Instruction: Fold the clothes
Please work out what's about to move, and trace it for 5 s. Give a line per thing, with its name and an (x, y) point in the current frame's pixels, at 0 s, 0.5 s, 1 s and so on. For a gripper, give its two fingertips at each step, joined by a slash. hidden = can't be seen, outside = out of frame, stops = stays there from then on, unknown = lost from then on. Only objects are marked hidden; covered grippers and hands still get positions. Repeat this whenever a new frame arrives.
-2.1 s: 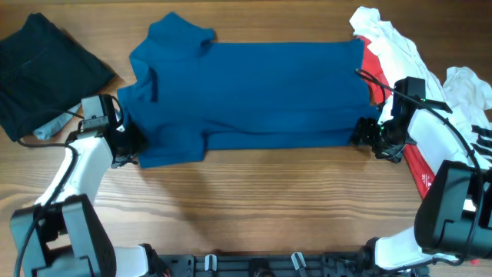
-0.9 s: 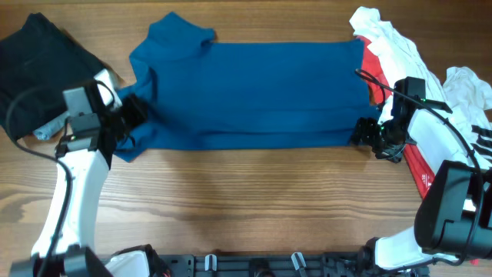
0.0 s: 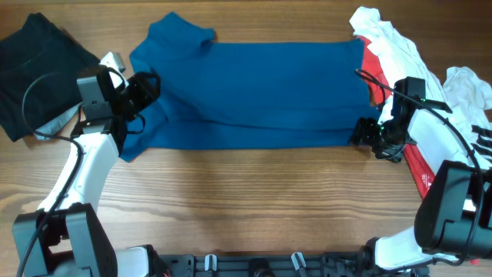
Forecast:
robot's left gripper: (147, 86)/(158, 78) (146, 110)/(158, 102) (141, 128)/(154, 119) (143, 132)/(156, 124) (149, 123)/(159, 116) (144, 133)/(153, 127) (138, 137)/(146, 132) (137, 135)/(144, 130) (134, 104)/(144, 98) (169, 120)/(179, 116) (168, 126)/(176, 122)
robot's right gripper: (350, 142)/(376, 154) (350, 142)/(376, 153) (360, 112)/(387, 124) (360, 119)/(378, 127) (363, 122)/(369, 125) (366, 122)/(366, 122) (372, 88)/(372, 89) (373, 95)/(382, 101) (365, 122)/(371, 126) (361, 115)/(369, 119) (357, 123)/(364, 126)

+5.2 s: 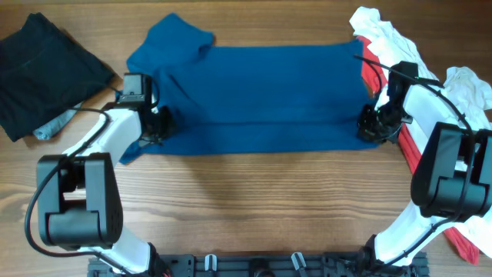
blue t-shirt: (241, 95) (239, 111) (238, 116) stops
robot's left gripper: (164, 135)/(169, 132) (156, 146)/(159, 143) (143, 146)/(157, 138) (181, 135)/(191, 131) (198, 138)/(203, 135) (202, 126)/(202, 126) (203, 109)/(204, 108) (200, 112)/(201, 111) stops
robot's right gripper: (358, 138)/(365, 141) (361, 157)/(367, 160) (373, 147)/(381, 151) (368, 141)/(375, 144) (368, 141)/(375, 144) (366, 137)/(373, 140) (347, 124)/(352, 125) (286, 133)/(290, 132) (267, 152)/(270, 149) (282, 138)/(286, 136) (299, 124)/(304, 123)

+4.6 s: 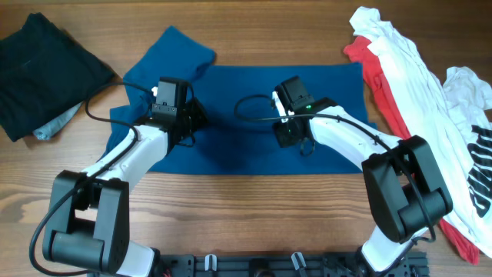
blue t-shirt: (238, 115) (238, 115) (238, 115) (237, 115) (238, 115) (238, 115) (236, 120) (234, 125) (232, 130) stops
robot's left gripper: (199, 115)/(200, 114) (199, 115)/(200, 114) (195, 119)/(202, 114) (186, 124)/(199, 119) (141, 142)/(154, 134) (141, 151)/(154, 142) (137, 166)/(153, 157) (124, 163)/(152, 145) (117, 77)/(151, 61) (130, 66)/(161, 56) (129, 70)/(158, 60)
robot's right gripper: (285, 135)/(289, 133) (302, 123)/(309, 121) (326, 114)/(334, 114) (343, 121)/(355, 122) (340, 143)/(351, 146) (334, 151)/(345, 154) (336, 163)/(347, 166) (336, 144)/(359, 150) (338, 127)/(364, 131) stops

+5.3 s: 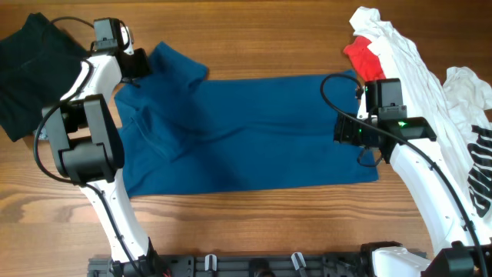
blue t-shirt: (231, 132) (231, 132) (232, 133) (232, 133) (232, 133) (232, 133) (233, 135) (233, 142) (232, 151) (230, 156) (230, 156)
robot's left gripper: (137, 71)/(149, 67) (144, 76)/(144, 76) (149, 92)/(149, 92) (149, 96)/(149, 96) (149, 96)/(149, 96) (149, 96)/(149, 96) (146, 92)/(146, 92) (140, 99)/(140, 99) (118, 116)/(118, 115) (103, 140)/(103, 140) (98, 153)/(98, 153)
robot's right gripper: (336, 128)/(362, 132) (336, 123)/(362, 127) (341, 90)/(364, 95) (333, 82)/(352, 87) (338, 73)/(356, 77) (346, 70)/(348, 70) (355, 75)/(355, 75) (377, 94)/(378, 94) (381, 116)/(381, 116) (381, 120)/(381, 120) (379, 128)/(379, 128)

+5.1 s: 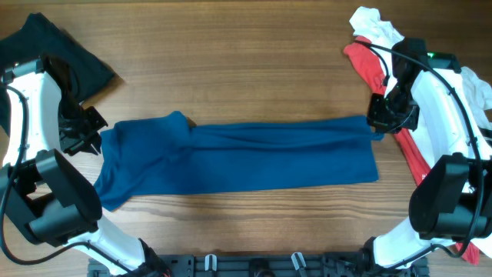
robot's left gripper: (99, 153)/(99, 153) (105, 140)/(107, 139) (104, 138)/(113, 131) (103, 117)/(124, 103) (123, 119)/(138, 111) (136, 120)/(136, 120) (118, 124)/(132, 119) (116, 126)/(126, 122) (129, 133)/(129, 133) (141, 160)/(141, 160) (145, 157)/(151, 154)

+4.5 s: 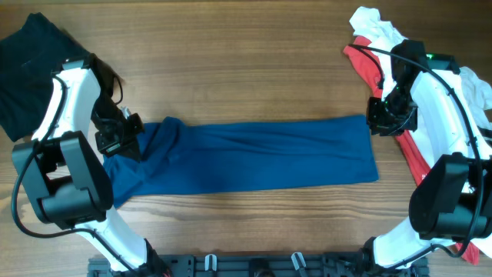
robot's left gripper: (141, 160)/(141, 160) (145, 157)/(151, 154) (139, 124)/(165, 113) (157, 121)/(179, 114) (166, 123)/(179, 120) (157, 122)/(176, 117) (166, 126)/(170, 125) (177, 154)/(177, 154) (188, 163)/(191, 162) (171, 142)/(179, 140) (174, 171)/(174, 171)

